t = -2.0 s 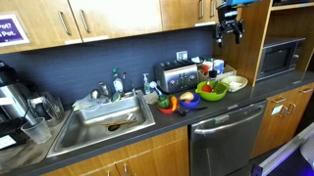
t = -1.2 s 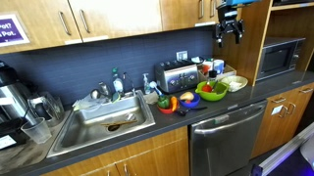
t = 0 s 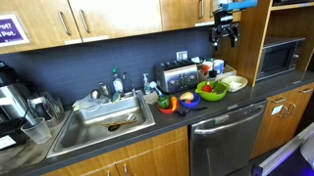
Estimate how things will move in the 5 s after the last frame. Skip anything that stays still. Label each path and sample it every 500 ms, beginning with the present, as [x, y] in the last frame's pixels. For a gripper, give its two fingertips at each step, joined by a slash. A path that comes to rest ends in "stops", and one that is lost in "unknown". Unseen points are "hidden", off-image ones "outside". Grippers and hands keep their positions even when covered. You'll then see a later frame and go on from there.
gripper: [232, 48]/[217, 51] [213, 60]/[201, 63] [204, 68]/[193, 72] [201, 72]/[193, 79] [197, 72]/[194, 79] [193, 74]/[196, 79] [190, 76]/[197, 80] [190, 76]/[197, 80] [184, 78]/[191, 82] [179, 82]/[187, 87] [180, 84]/[187, 88]

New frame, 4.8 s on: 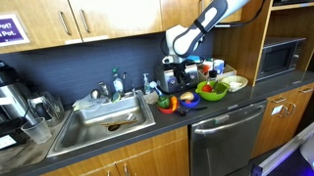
gripper: [179, 83]/[187, 88] [181, 85]/[189, 90] [180, 89]/[188, 94] [182, 91]/[190, 96] [183, 93]/[191, 97] [184, 94]/[191, 99] stops

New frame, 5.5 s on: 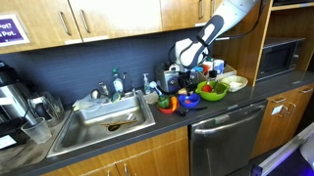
tan squash-shaped toy vegetable: [185, 91] [185, 87] [187, 83] [190, 80] [194, 78] [199, 76] [204, 74] [207, 75] [210, 75] [213, 75] [214, 75]
gripper: [183, 92]/[189, 96] [183, 87]/[189, 91] [184, 84]/[189, 88] [188, 81]/[193, 85] [194, 79]/[197, 83] [198, 76]/[200, 80] [202, 75]/[204, 79] [206, 76]/[206, 80] [211, 76]/[211, 79] stops

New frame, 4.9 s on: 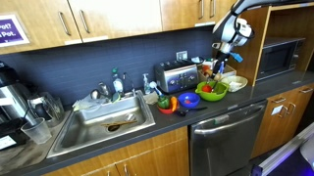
tan squash-shaped toy vegetable: [213, 75] [216, 76] [222, 75] [229, 75] [235, 75] [235, 77] [235, 79] stops
gripper: [212, 76]/[212, 79] [214, 77]/[214, 79] [223, 75]/[221, 78] [230, 74]/[226, 76] [236, 76]/[231, 77] [237, 78]/[231, 80] [236, 81]/[230, 82] [234, 83]/[228, 84] [235, 83]/[228, 85] [236, 82]/[227, 84] [236, 81]/[228, 84]

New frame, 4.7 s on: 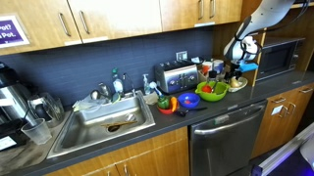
gripper: [236, 82]/[227, 84] [238, 78]/[229, 81] [240, 73]/[231, 76] [234, 73]/[227, 78] [227, 72]/[221, 79] [219, 73]/[215, 81] [213, 75]/[211, 84] [207, 78]/[207, 88] [202, 82]/[203, 92] [198, 84]/[201, 94] [198, 85]/[201, 94]

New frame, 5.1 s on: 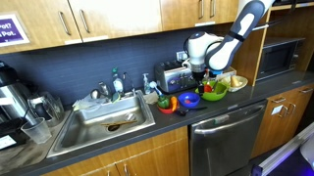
microwave door: [278, 59] [281, 61] [285, 64] [288, 66] [288, 68] [288, 67] [285, 64] [281, 61] [278, 59] stops
gripper: [198, 86]/[201, 95] [190, 88]/[194, 97] [186, 90]/[190, 98] [184, 93]/[188, 101] [185, 93]/[188, 101] [186, 96]/[189, 104] [186, 99]/[188, 104] stops

